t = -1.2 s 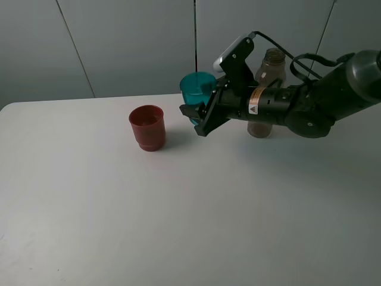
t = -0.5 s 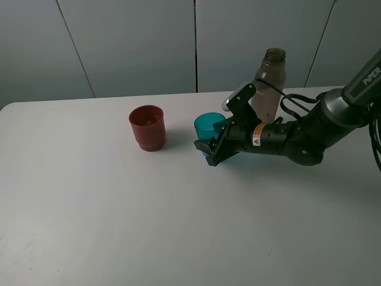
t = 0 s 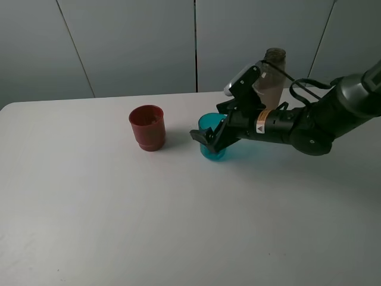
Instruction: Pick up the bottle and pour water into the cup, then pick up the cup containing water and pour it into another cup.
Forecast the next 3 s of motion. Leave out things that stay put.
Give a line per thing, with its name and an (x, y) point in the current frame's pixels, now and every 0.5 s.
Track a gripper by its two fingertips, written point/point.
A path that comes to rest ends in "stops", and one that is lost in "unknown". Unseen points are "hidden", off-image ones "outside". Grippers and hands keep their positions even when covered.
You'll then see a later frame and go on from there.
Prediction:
black robot gripper: (190, 132)/(217, 106) (201, 112)/(236, 96) (271, 117)/(292, 100) (339, 122)/(341, 104) outside outside outside

